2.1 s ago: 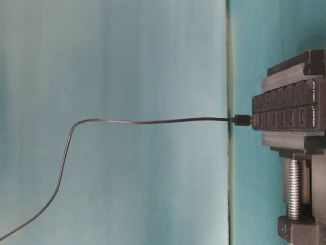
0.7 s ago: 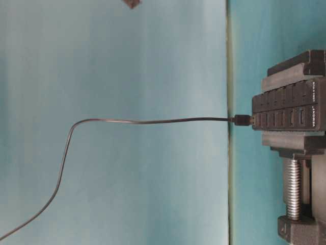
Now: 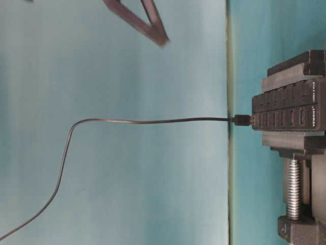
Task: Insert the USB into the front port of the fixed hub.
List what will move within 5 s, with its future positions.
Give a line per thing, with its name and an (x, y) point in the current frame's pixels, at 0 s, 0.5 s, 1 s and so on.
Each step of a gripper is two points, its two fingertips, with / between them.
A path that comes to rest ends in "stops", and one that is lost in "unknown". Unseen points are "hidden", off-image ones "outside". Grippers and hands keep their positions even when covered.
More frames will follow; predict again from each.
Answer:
robot's right gripper: (164, 42)/(164, 42) (187, 79)/(187, 79) (205, 88)/(205, 88) (212, 102)/(212, 102) (222, 109)/(222, 109) (229, 106)/(226, 105) (233, 118)/(219, 110) (237, 130)/(222, 121) (236, 129)/(224, 122) (232, 127)/(230, 126) (232, 127)/(229, 126)

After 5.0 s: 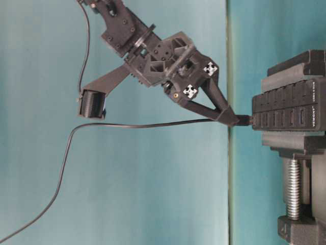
black USB plug with cable: (244, 120) (234, 118) (221, 114) (208, 110) (218, 109) (237, 115) (261, 118) (269, 121) (268, 123) (276, 120) (278, 120)
robot's right gripper: (232, 127)/(229, 126) (218, 124)/(216, 123) (200, 119)/(199, 118) (188, 116)/(188, 115) (193, 114)/(193, 113) (217, 122)/(216, 121) (245, 127)/(243, 126) (248, 130)/(246, 130) (248, 132)/(245, 131) (256, 129)/(254, 128) (259, 129)/(257, 128)

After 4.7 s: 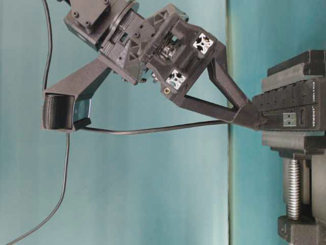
black USB plug with cable: (276, 120) (279, 119) (282, 121) (284, 121) (287, 119) (289, 116) (291, 117) (293, 117) stops
robot's right gripper: (256, 130)/(254, 128) (259, 129)/(257, 127) (266, 128)/(263, 127) (271, 127)/(269, 126) (273, 123)/(270, 122) (278, 118)/(276, 117) (284, 117)/(281, 116) (288, 118)/(284, 117) (293, 117)/(290, 116) stops

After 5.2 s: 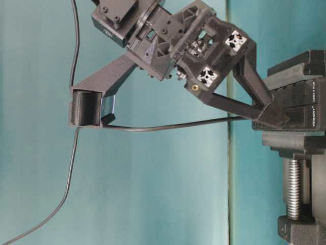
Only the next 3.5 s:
robot's right gripper: (294, 120)/(287, 117) (317, 118)/(289, 112) (312, 119)/(286, 112) (274, 122)/(256, 114) (259, 107)/(244, 102) (260, 106)/(245, 101) (261, 106)/(246, 101) (265, 106)/(249, 101)

